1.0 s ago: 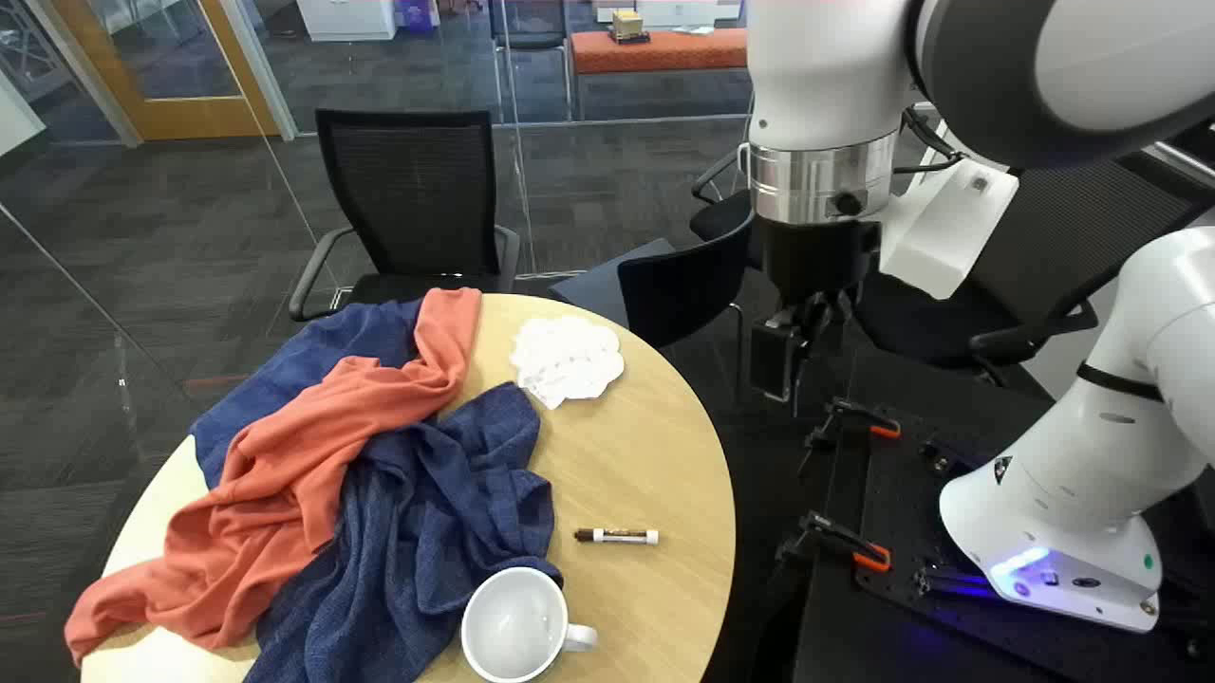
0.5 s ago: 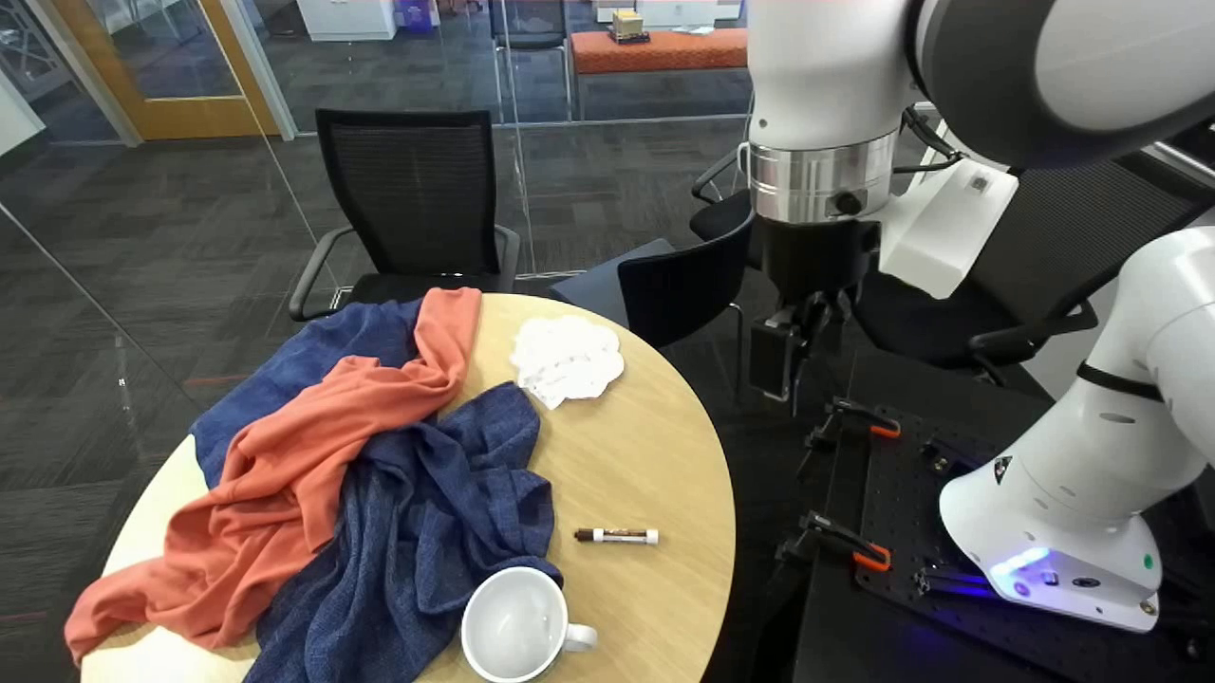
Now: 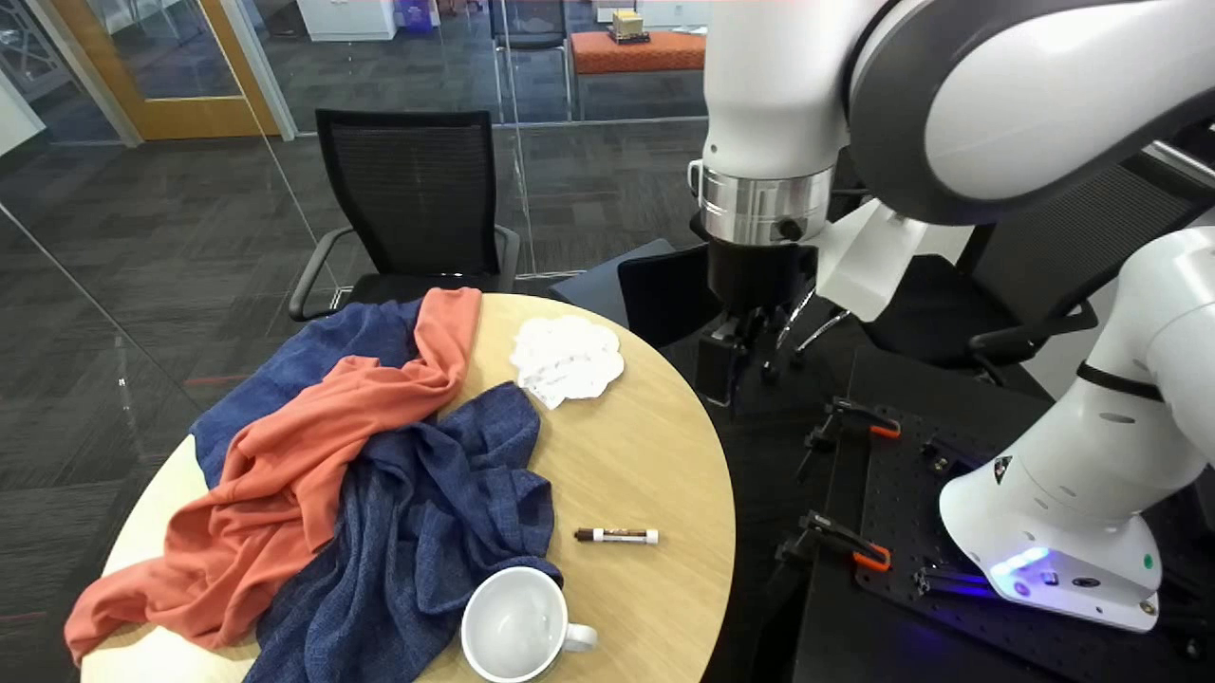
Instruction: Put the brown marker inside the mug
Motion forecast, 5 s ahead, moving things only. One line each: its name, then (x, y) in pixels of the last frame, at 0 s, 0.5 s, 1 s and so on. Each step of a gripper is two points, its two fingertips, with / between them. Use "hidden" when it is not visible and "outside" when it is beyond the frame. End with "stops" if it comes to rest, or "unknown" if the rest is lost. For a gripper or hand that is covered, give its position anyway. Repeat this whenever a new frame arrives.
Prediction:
brown marker: (617, 537) (617, 537) (617, 537) (617, 537) (617, 537) (617, 537) (617, 537) (613, 532) (609, 528) (603, 522) (565, 508)
gripper: (757, 360)/(721, 413) (674, 399)/(646, 455) (669, 406)/(641, 462) (653, 418)/(631, 476) (643, 454)/(626, 511) (635, 475)/(616, 530) (622, 484)/(604, 539) (619, 493)/(602, 548) (612, 512)/(604, 538) (592, 510)/(587, 522) (551, 487)/(545, 499)

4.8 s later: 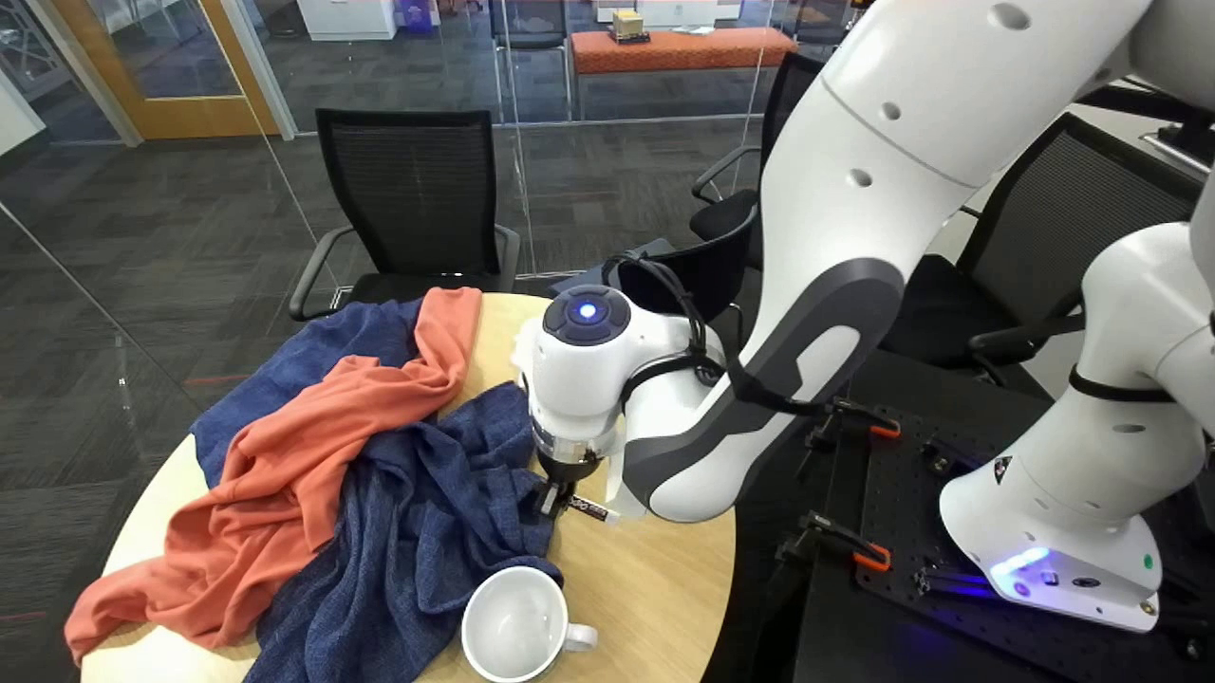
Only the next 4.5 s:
brown marker: (577, 505) (548, 515) (530, 558) (513, 581) (497, 601) (496, 592) (469, 586) (485, 606) (501, 626) (514, 641)
gripper: (566, 491)/(560, 503) (530, 503)/(526, 518) (514, 544)/(512, 561) (498, 551)/(496, 569) (483, 588)/(483, 606) (479, 577)/(481, 594) (455, 572)/(456, 589) (470, 586)/(472, 602) (474, 571)/(477, 617) (439, 542)/(440, 625)

